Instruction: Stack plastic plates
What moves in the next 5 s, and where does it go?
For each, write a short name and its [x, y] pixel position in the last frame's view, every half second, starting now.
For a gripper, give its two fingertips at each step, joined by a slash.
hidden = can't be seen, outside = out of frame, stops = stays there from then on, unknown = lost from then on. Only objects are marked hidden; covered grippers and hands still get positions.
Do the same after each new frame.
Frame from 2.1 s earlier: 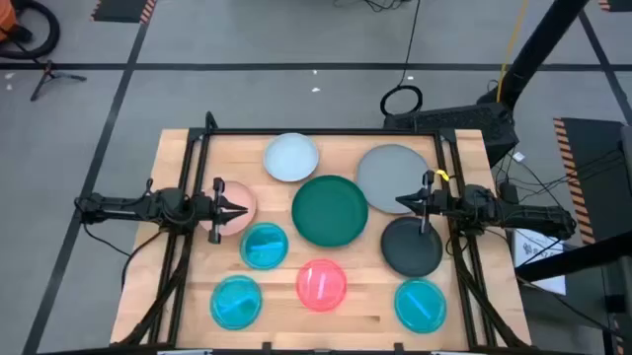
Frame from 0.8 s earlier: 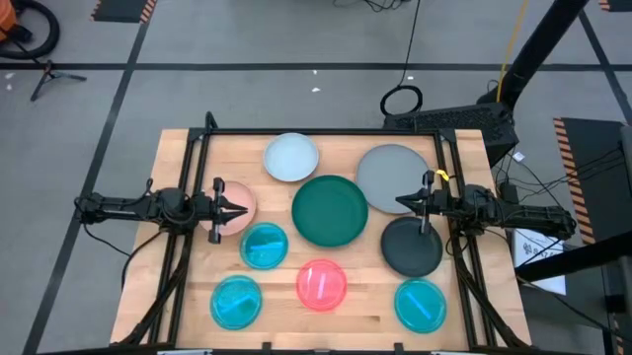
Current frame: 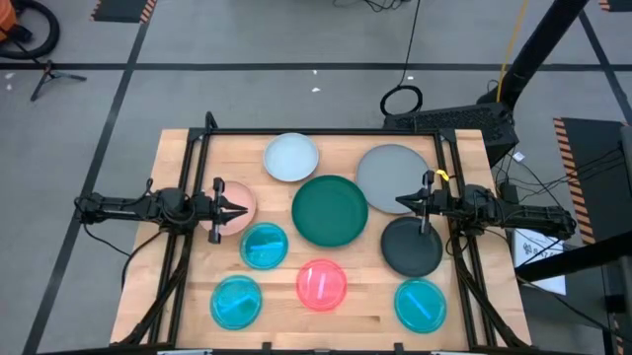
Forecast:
robot's left gripper: [247, 211]/[247, 213] [247, 211]/[247, 213] [247, 211]/[247, 213] [247, 211]/[247, 213] [247, 211]/[247, 213] [247, 211]/[246, 213] [232, 198]/[231, 200] [219, 173]/[219, 175] [217, 171]/[217, 174] [218, 172]/[218, 174] [223, 175]/[223, 177]
robot's right gripper: [396, 201]/[396, 200] [396, 201]/[396, 200] [396, 201]/[396, 200] [396, 201]/[396, 200] [396, 201]/[396, 200] [399, 185]/[399, 185] [393, 180]/[393, 180] [368, 171]/[369, 171] [345, 169]/[346, 169] [330, 171]/[330, 171] [341, 179]/[341, 179]

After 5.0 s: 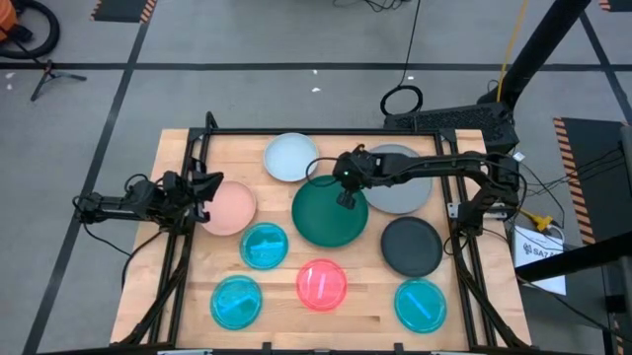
robot's right gripper: [341, 179]/[341, 179] [333, 176]/[335, 173] [329, 180]/[333, 168] [330, 177]/[334, 166] [332, 179]/[336, 168] [339, 181]/[344, 170] [343, 185]/[349, 175] [343, 186]/[348, 177] [338, 189]/[343, 180] [337, 183]/[338, 181] [335, 166]/[335, 166]

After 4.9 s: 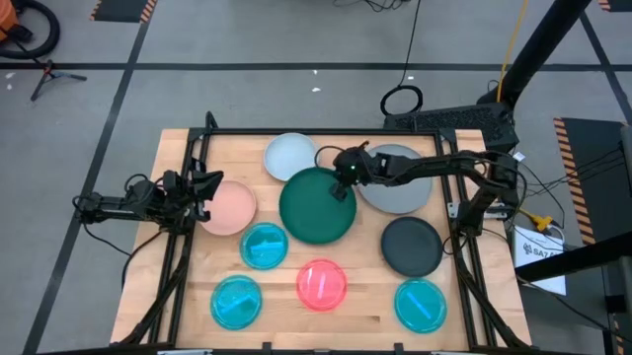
dark green plate: [317, 205] [344, 188] [367, 175] [381, 169] [383, 173] [382, 177] [382, 177] [382, 177] [389, 176] stops
robot's right gripper: [333, 171]/[333, 171] [358, 153]/[358, 153] [395, 147]/[395, 147] [410, 150]/[410, 150] [413, 157]/[414, 156] [409, 159]/[413, 158] [379, 164]/[381, 163] [377, 184]/[377, 184] [384, 180]/[384, 180] [373, 184]/[373, 184] [351, 201]/[351, 201]

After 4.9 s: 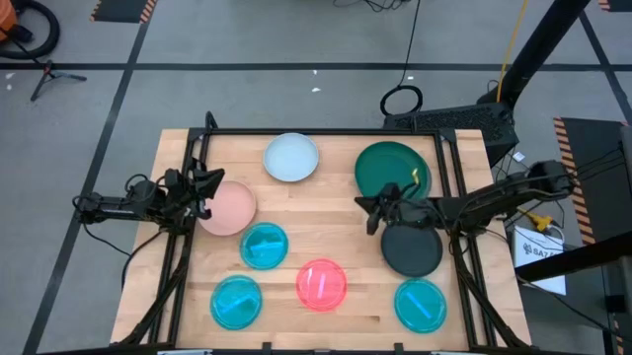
pale blue plate: [290, 157] [290, 157] [290, 157] [290, 157] [290, 157] [290, 157] [290, 157] [292, 157] [295, 161] [298, 165] [309, 166]
robot's right gripper: [354, 199]/[354, 199] [331, 201]/[331, 201] [322, 168]/[322, 168] [298, 136]/[298, 136] [303, 138]/[303, 138] [314, 147]/[319, 145] [313, 151]/[322, 147] [315, 155]/[323, 151] [320, 156]/[323, 154] [319, 154]/[320, 153] [327, 146]/[327, 146]

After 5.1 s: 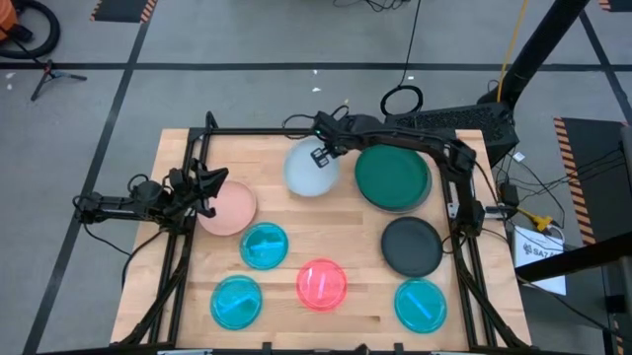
pale blue plate: [311, 167] [340, 174] [374, 167] [381, 167] [388, 168] stops
robot's left gripper: [228, 170]/[228, 172] [228, 170]/[228, 172] [227, 170]/[228, 172] [226, 169]/[227, 171] [226, 169]/[227, 171] [226, 169]/[227, 171] [228, 170]/[228, 172] [236, 176]/[236, 177] [258, 187]/[259, 188] [267, 196]/[268, 196] [253, 212]/[255, 213]
robot's right gripper: [334, 147]/[334, 147] [364, 153]/[365, 153] [402, 158]/[402, 158] [417, 161]/[417, 161] [419, 163]/[419, 163] [416, 163]/[421, 164] [404, 167]/[409, 166] [385, 182]/[387, 176] [388, 212]/[386, 204] [402, 216]/[401, 209] [401, 218]/[400, 211]

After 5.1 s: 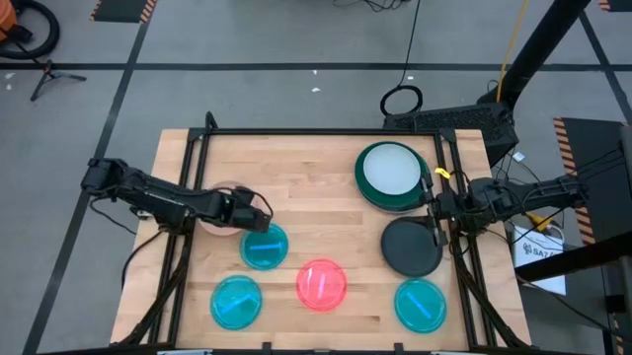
pale pink plate: [226, 208] [225, 208] [224, 208] [224, 208] [224, 208] [236, 202] [265, 187] [294, 172] [323, 167] [347, 162] [363, 155]
robot's left gripper: [252, 215]/[254, 215] [253, 215]/[255, 215] [254, 213]/[255, 214] [250, 210]/[257, 213] [251, 211]/[258, 214] [253, 212]/[255, 213] [266, 212]/[266, 212] [306, 199]/[306, 200] [333, 196]/[333, 197] [348, 188]/[348, 188] [367, 186]/[367, 186]
robot's right gripper: [401, 218]/[400, 212] [401, 218]/[400, 211] [401, 218]/[400, 211] [399, 214]/[398, 208] [399, 214]/[398, 208] [399, 214]/[398, 208] [399, 214]/[398, 208] [401, 213]/[400, 207] [403, 218]/[402, 212] [407, 225]/[405, 218] [411, 228]/[408, 221]

